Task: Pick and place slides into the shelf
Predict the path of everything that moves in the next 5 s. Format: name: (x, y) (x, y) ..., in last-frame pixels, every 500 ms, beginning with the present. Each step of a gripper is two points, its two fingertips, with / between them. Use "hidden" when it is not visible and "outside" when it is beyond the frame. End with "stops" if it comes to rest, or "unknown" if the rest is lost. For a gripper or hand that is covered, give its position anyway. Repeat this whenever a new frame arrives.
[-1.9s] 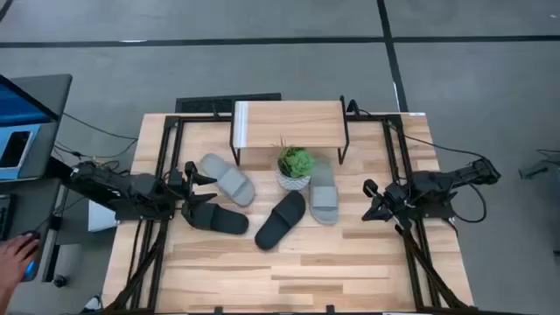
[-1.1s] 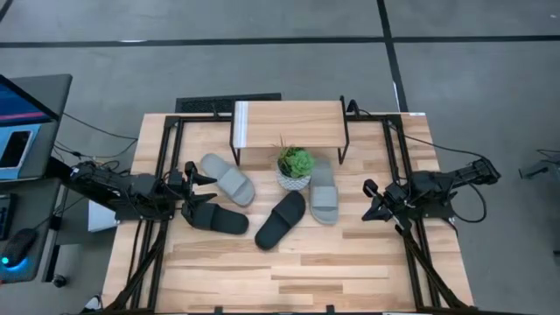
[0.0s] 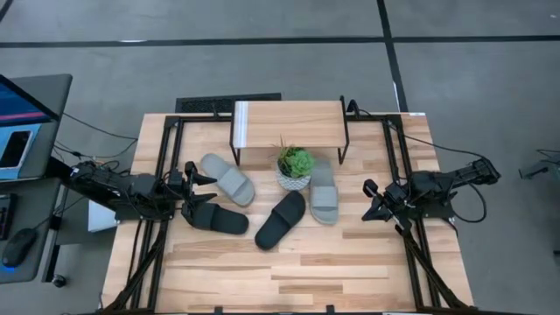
robot's left gripper: (217, 181)/(217, 194) (217, 181)/(217, 194) (217, 181)/(217, 194) (217, 180)/(217, 193) (211, 164)/(214, 172) (210, 164)/(211, 172) (184, 139)/(189, 146) (191, 148)/(194, 155) (206, 179)/(209, 187) (213, 175)/(217, 181) (222, 189)/(226, 194)

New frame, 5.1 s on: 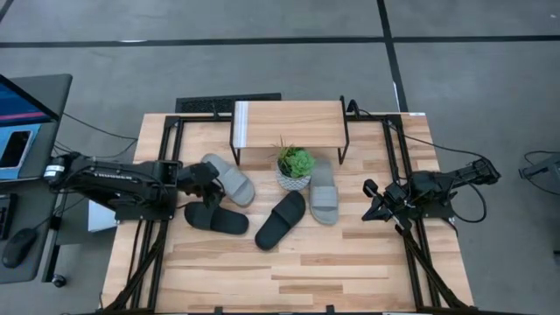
light gray slide sandal: (227, 179) (227, 179) (227, 179) (227, 179) (229, 180) (231, 181) (233, 182) (230, 182) (224, 175) (221, 157) (220, 124)
robot's left gripper: (222, 188)/(226, 194) (220, 182)/(223, 189) (218, 175)/(222, 181) (220, 175)/(223, 181) (222, 176)/(225, 180) (228, 185)/(231, 189) (231, 189)/(231, 189) (227, 193)/(227, 193) (221, 184)/(221, 184) (222, 166)/(222, 166) (220, 126)/(220, 126)

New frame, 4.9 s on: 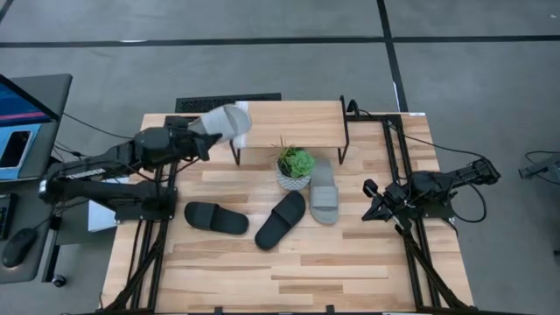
light gray slide sandal: (219, 125) (223, 121) (228, 116) (236, 87) (244, 68) (246, 65) (247, 80) (248, 97) (249, 109) (249, 113) (249, 117)
robot's left gripper: (221, 132)/(221, 132) (221, 118)/(221, 118) (235, 114)/(235, 114) (246, 85)/(246, 85) (257, 64)/(257, 64) (256, 62)/(256, 62) (269, 76)/(269, 76) (260, 98)/(260, 98) (258, 96)/(258, 96) (264, 103)/(264, 103) (259, 102)/(259, 102)

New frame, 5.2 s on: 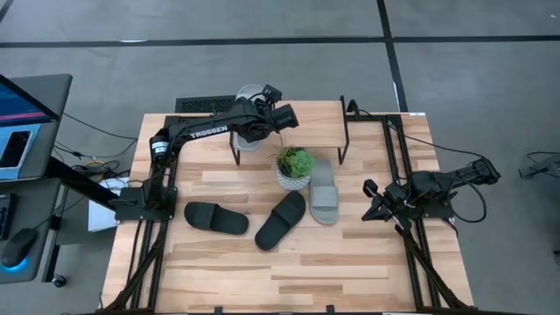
robot's left gripper: (258, 102)/(258, 102) (262, 106)/(262, 106) (260, 106)/(260, 106) (259, 108)/(259, 108) (257, 109)/(258, 108) (255, 111)/(258, 107) (255, 114)/(260, 108) (257, 117)/(263, 111) (258, 119)/(264, 114) (256, 117)/(262, 112) (253, 114)/(260, 109)

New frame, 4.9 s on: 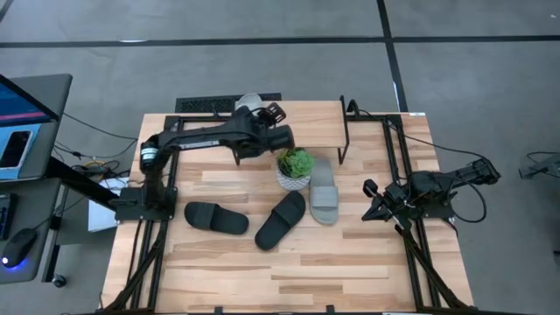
robot's left gripper: (255, 117)/(262, 111) (236, 110)/(246, 110) (236, 147)/(245, 155) (224, 173)/(231, 183) (211, 179)/(217, 188) (203, 177)/(208, 185) (203, 179)/(208, 187) stops
robot's right gripper: (362, 220)/(362, 220) (362, 220)/(362, 220) (362, 220)/(362, 220) (360, 216)/(360, 216) (365, 195)/(365, 195) (353, 190)/(353, 190) (350, 203)/(350, 203) (335, 225)/(335, 225) (331, 227)/(331, 227) (328, 227)/(328, 227) (327, 241)/(328, 237)

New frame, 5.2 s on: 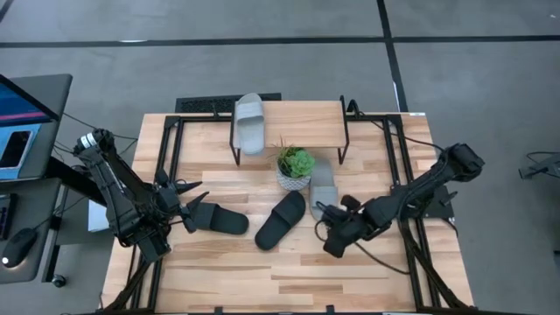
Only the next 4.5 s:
robot's right gripper: (327, 227)/(328, 223) (331, 222)/(332, 220) (323, 229)/(327, 221) (331, 231)/(332, 222) (325, 231)/(325, 223) (325, 231)/(325, 223) (325, 227)/(326, 219) (327, 223)/(328, 215) (325, 218)/(326, 211) (325, 214)/(326, 212)

